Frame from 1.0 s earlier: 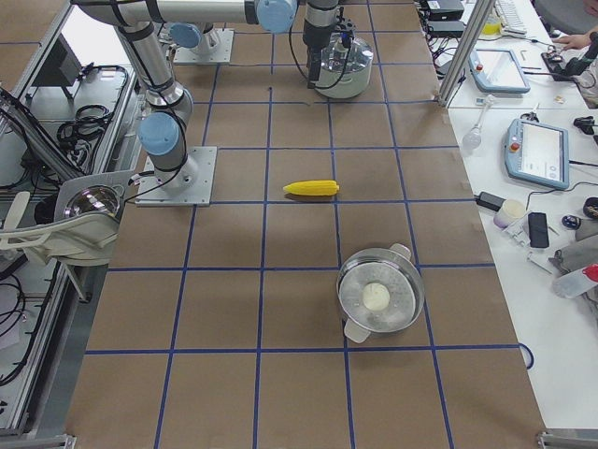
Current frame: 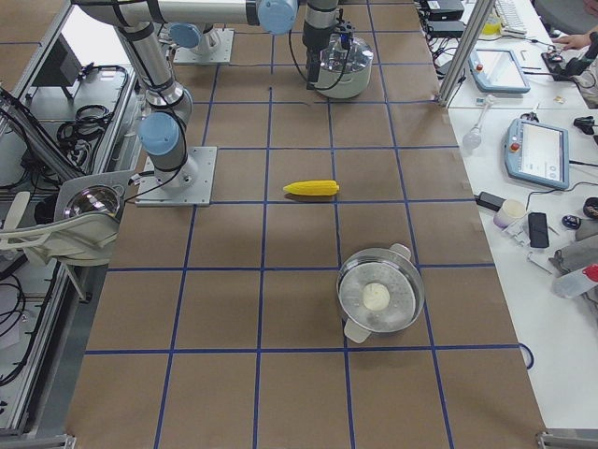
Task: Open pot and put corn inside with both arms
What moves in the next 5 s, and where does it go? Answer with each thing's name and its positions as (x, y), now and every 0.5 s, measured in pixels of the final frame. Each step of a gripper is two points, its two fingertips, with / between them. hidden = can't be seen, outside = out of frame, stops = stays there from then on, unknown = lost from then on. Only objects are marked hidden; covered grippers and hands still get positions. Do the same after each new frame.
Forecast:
glass pot lid: (342, 52) (342, 52) (342, 52) (342, 52) (342, 52) (344, 49) (349, 41) (347, 27) (342, 12) (335, 20) (328, 32)
left gripper: (310, 89)/(312, 78) (310, 89)/(312, 78) (310, 89)/(312, 78) (312, 94)/(314, 83) (315, 102)/(317, 90) (315, 121)/(317, 108) (311, 153)/(314, 139) (312, 176)/(315, 161) (315, 195)/(319, 181) (314, 195)/(317, 185) (317, 191)/(320, 181)
right gripper: outside outside (341, 28)/(341, 20) (343, 35)/(342, 27) (345, 44)/(345, 36) (349, 46)/(348, 39) (353, 37)/(352, 30) (351, 24)/(350, 18) (346, 8)/(345, 3) (339, 17)/(338, 12) (332, 29)/(331, 23)

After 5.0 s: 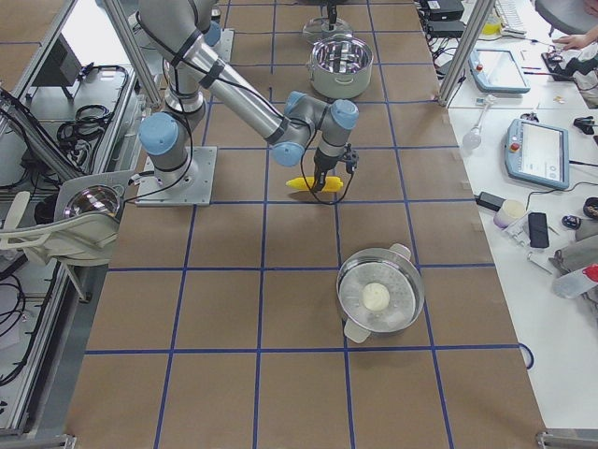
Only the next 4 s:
yellow corn cob: (316, 184) (337, 134) (351, 93) (351, 75) (350, 57) (349, 57) (348, 64) stops
left gripper: (317, 191)/(320, 181) (338, 140)/(339, 130) (353, 99)/(353, 89) (353, 81)/(352, 72) (353, 63)/(352, 54) (358, 58)/(355, 49) (364, 58)/(360, 47) (366, 67)/(362, 56) (363, 82)/(361, 70)

